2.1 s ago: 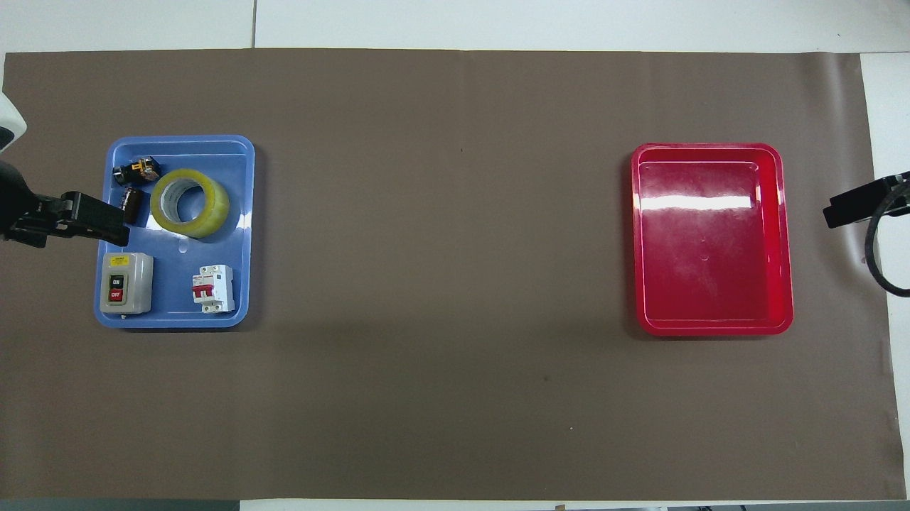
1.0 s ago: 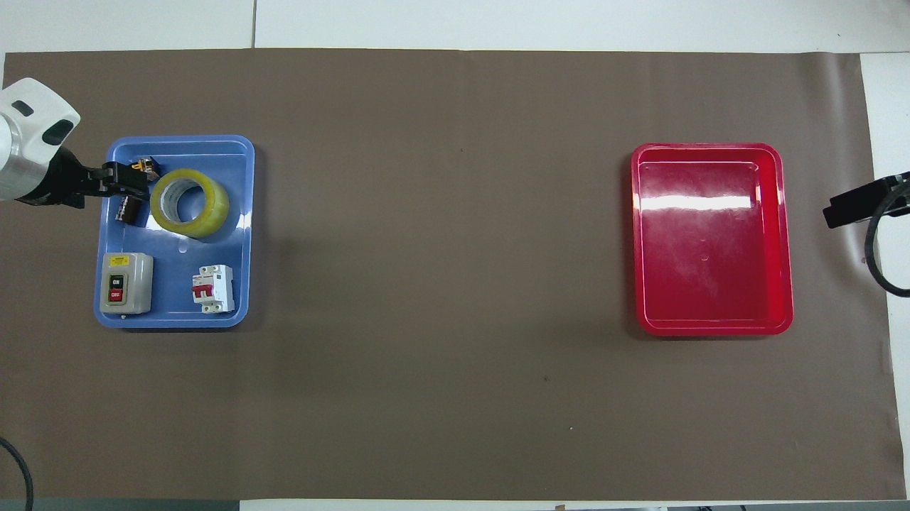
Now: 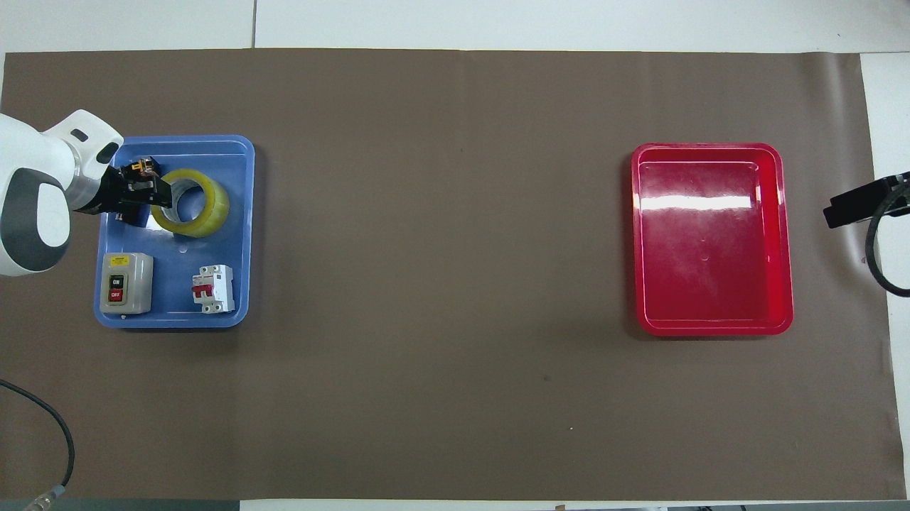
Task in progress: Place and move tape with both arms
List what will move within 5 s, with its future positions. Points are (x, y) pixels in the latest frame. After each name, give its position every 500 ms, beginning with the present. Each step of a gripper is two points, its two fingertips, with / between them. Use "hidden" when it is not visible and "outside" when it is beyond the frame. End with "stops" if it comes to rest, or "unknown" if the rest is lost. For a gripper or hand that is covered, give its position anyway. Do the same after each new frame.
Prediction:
yellow tape roll: (189, 203) (189, 203) (190, 203) (191, 170) (367, 200) (437, 217) (461, 223) stops
robot's left gripper: (161, 198)/(122, 205) (166, 203)/(140, 209) (167, 205)/(154, 208) (157, 177)/(144, 180) (355, 200)/(342, 206) (447, 231)/(436, 236) (438, 226)/(428, 231) (441, 225)/(425, 233) (363, 181)/(308, 207) (172, 193)/(100, 208) (126, 231)/(52, 236)
robot's right gripper: outside/(835, 216) outside/(835, 216) outside/(835, 216) outside/(835, 216) outside/(836, 215) outside/(836, 215) outside/(839, 215) outside/(838, 215) outside/(829, 212) (762, 175)/(690, 194) (567, 195)/(512, 207)

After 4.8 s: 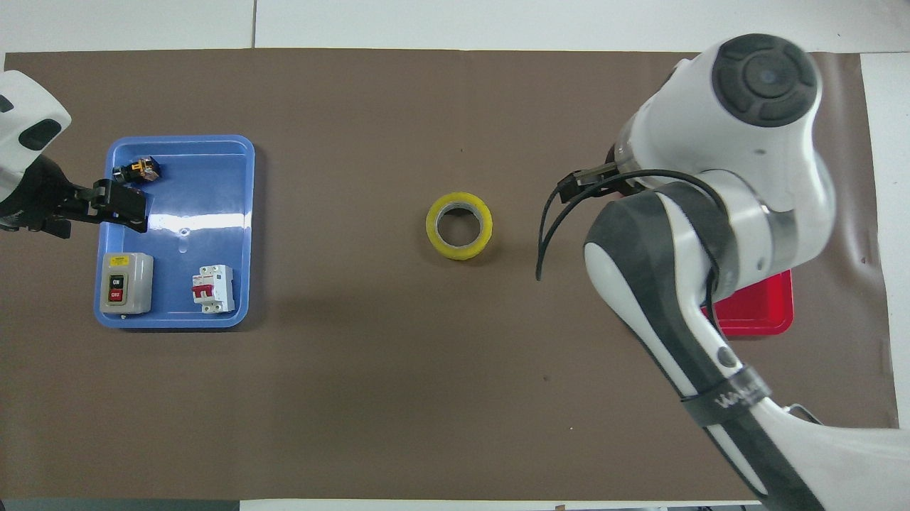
yellow tape roll: (459, 226) (459, 226) (459, 226) (459, 226) (492, 203) (670, 179) (716, 215) (713, 227) (710, 235) stops
robot's left gripper: (135, 221)/(61, 228) (121, 233)/(45, 236) (117, 232)/(40, 235) (126, 234)/(50, 236) (124, 241)/(48, 242) stops
robot's right gripper: (637, 178)/(576, 193) (521, 206)/(469, 218) (511, 210)/(463, 221) (492, 216)/(477, 219) (523, 200)/(511, 203) (709, 173)/(695, 176) (744, 208)/(732, 211) (741, 218)/(729, 222) (740, 221)/(722, 226) (785, 184)/(723, 191) (863, 195)/(781, 195)

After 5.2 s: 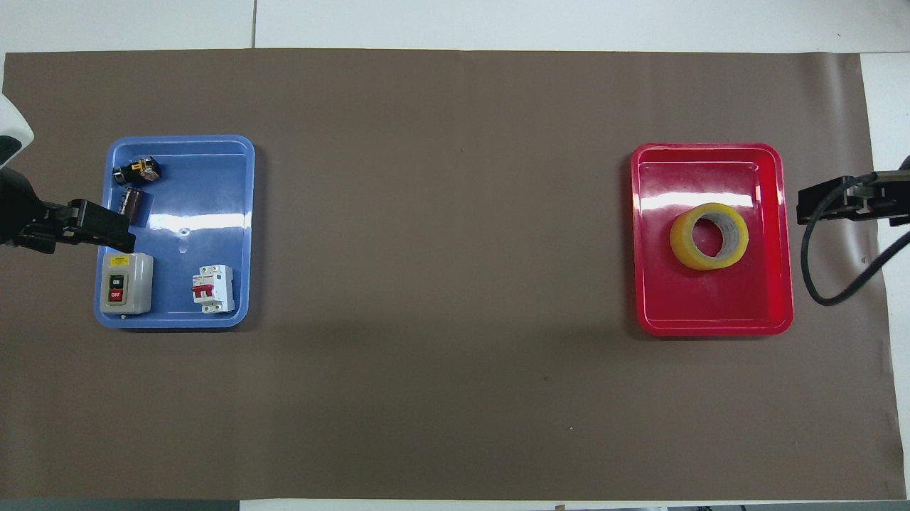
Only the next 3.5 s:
robot's right gripper: (896, 215)/(808, 214) (907, 228)/(817, 232) outside/(835, 238) stops

